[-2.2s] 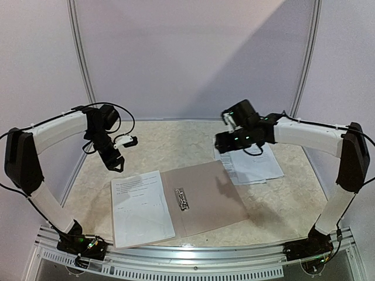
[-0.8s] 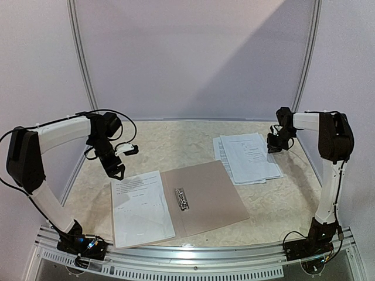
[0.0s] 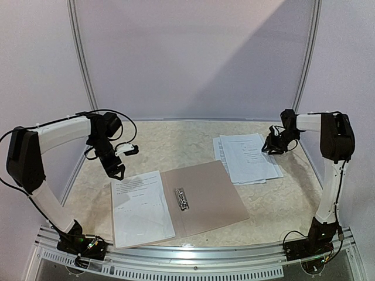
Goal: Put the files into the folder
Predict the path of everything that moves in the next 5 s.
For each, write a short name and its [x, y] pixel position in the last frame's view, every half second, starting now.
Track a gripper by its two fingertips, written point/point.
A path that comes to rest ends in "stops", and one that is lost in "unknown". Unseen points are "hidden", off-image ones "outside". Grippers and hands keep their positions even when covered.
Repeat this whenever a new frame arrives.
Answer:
white printed paper sheet: [246, 157] [244, 157] [240, 157] [234, 156] [228, 157] [224, 153] [185, 146] [168, 143] [161, 147] [158, 149] [157, 151]
robot's left gripper: [115, 167]/[122, 179] [115, 168]/[122, 180] [116, 169]/[122, 181] [116, 170]/[122, 182] [116, 170]/[122, 182] [118, 166]/[125, 180] [117, 137]/[119, 157] [116, 124]/[116, 148] [133, 139]/[133, 139] [132, 150]/[132, 151] [131, 138]/[129, 158]
robot's right gripper: [262, 150]/[269, 153] [263, 151]/[265, 154] [259, 150]/[260, 152] [250, 144]/[253, 148] [246, 152]/[246, 152] [239, 133]/[239, 133] [195, 140]/[195, 140] [190, 130]/[190, 129] [186, 132]/[186, 132] [177, 155]/[184, 134] [174, 149]/[174, 149]

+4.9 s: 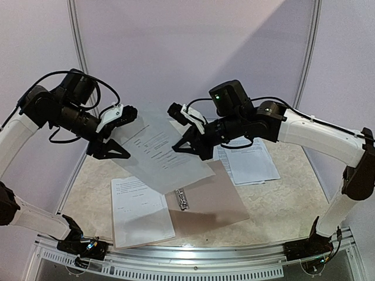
white printed paper sheet: [157, 150] [159, 163] [162, 176] [161, 186] [156, 191] [152, 196] [148, 197] [145, 193] [143, 189] [143, 196] [144, 201]
robot's left gripper: [131, 141]/[129, 157] [93, 148]/[103, 167] [92, 199]/[96, 212] [100, 198]/[104, 211] [101, 199]/[105, 211] [100, 199]/[104, 211] [98, 199]/[102, 210] [99, 204]/[103, 213] [100, 204]/[103, 213] [101, 203]/[105, 212] [136, 197]/[133, 216]
robot's right gripper: [175, 149]/[175, 149] [172, 155]/[172, 155] [175, 175]/[175, 175] [168, 184]/[168, 184] [158, 198]/[158, 198] [160, 197]/[163, 197] [158, 197]/[159, 197] [157, 195]/[157, 195] [153, 192]/[153, 192] [154, 201]/[155, 201] [155, 203]/[155, 203]

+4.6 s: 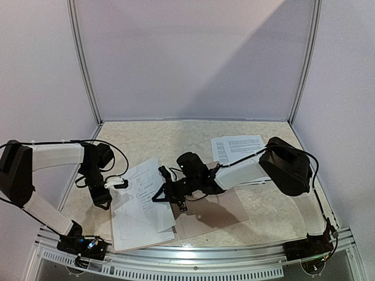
white printed paper sheet: [144, 198] [145, 201] [145, 201] [145, 200] [145, 198] [145, 197] [145, 196] [146, 195] [146, 192] [145, 190] [144, 187]
robot's left gripper: [103, 198]/[108, 209] [140, 203]/[136, 221] [150, 223]/[139, 239] [150, 228]/[142, 237] [147, 229]/[142, 235] [148, 225]/[140, 236] [150, 223]/[150, 223] [149, 220]/[149, 220] stops
robot's right gripper: [153, 200]/[153, 200] [157, 205]/[157, 205] [158, 203]/[158, 203] [158, 203]/[159, 203] [159, 202]/[159, 202] [159, 201]/[159, 201] [160, 200]/[160, 200] [160, 200]/[160, 200] [160, 201]/[160, 201] [154, 191]/[154, 192] [153, 195]/[153, 195]

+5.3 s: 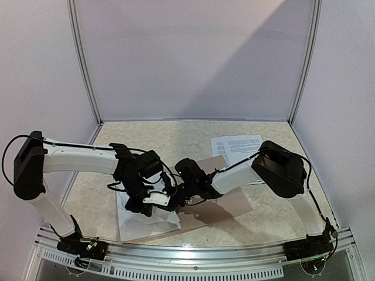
white printed paper sheet: [146, 192] [147, 191] [146, 191] [146, 191] [146, 192] [149, 192] [152, 191] [154, 189] [156, 188] [160, 187] [156, 185]
open tan folder with metal clip: [180, 197] [180, 197] [179, 197] [178, 198] [178, 198] [180, 197] [182, 196] [183, 194] [185, 193] stops
robot's left gripper: [150, 216]/[150, 216] [149, 218]/[149, 218] [149, 218]/[149, 218] [149, 218]/[149, 218] [150, 217]/[150, 217] [151, 215]/[151, 216] [151, 213]/[151, 214] [136, 190]/[133, 206] [108, 202]/[108, 212] [115, 201]/[115, 209] [120, 196]/[120, 204]
robot's right gripper: [154, 205]/[154, 205] [158, 199]/[161, 200] [159, 203]/[159, 203] [157, 205]/[159, 205] [157, 206]/[157, 206] [160, 209]/[160, 209] [162, 207]/[165, 207] [163, 203]/[166, 204] [166, 197]/[170, 197] [172, 195]/[175, 196] [168, 193]/[168, 193]

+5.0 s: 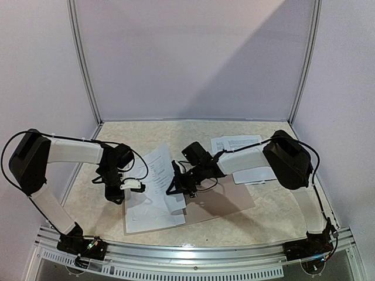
white printed paper sheet: [155, 184] [154, 184] [153, 184] [158, 187] [161, 189] [157, 187] [159, 189] [162, 190] [161, 189] [159, 188] [157, 187]
robot's left gripper: [120, 196]/[120, 204] [120, 196]/[120, 204] [120, 196]/[120, 204] [123, 193]/[123, 201] [123, 193]/[123, 201] [126, 185]/[127, 196] [149, 181]/[146, 195] [154, 193]/[150, 204] [149, 193]/[148, 204] stops
robot's right gripper: [168, 193]/[168, 193] [161, 194]/[161, 194] [165, 194]/[167, 194] [168, 201]/[168, 201] [173, 205]/[174, 205] [167, 197]/[167, 197] [173, 196]/[175, 196] [180, 190]/[190, 191] [172, 201]/[184, 202] [170, 211]/[180, 212] [166, 214]/[172, 215]

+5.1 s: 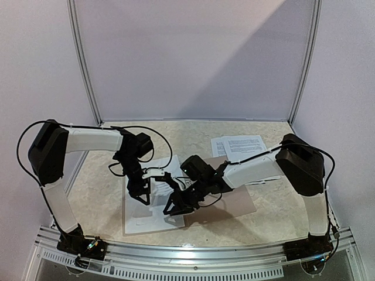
white printed paper sheet: [156, 187] [156, 187] [156, 181] [156, 180] [156, 179] [156, 179] [156, 180] [159, 181] stops
open tan folder with metal clip: [186, 194] [186, 193] [185, 187] [183, 187] [181, 187] stops
robot's left gripper: [149, 194]/[148, 204] [154, 195]/[151, 206] [158, 195]/[152, 206] [155, 202]/[155, 202] [154, 203]/[154, 203] [154, 204]/[154, 204] [153, 205]/[153, 205] [153, 206]/[153, 206] stops
robot's right gripper: [165, 213]/[170, 214] [167, 215]/[168, 215] [162, 203]/[162, 203] [162, 199]/[162, 199] [177, 187]/[185, 188] [184, 198]/[192, 201] [181, 200]/[181, 200] [185, 204]/[185, 205] [187, 205]/[190, 205] [178, 199]/[184, 201] [182, 204]/[182, 204]

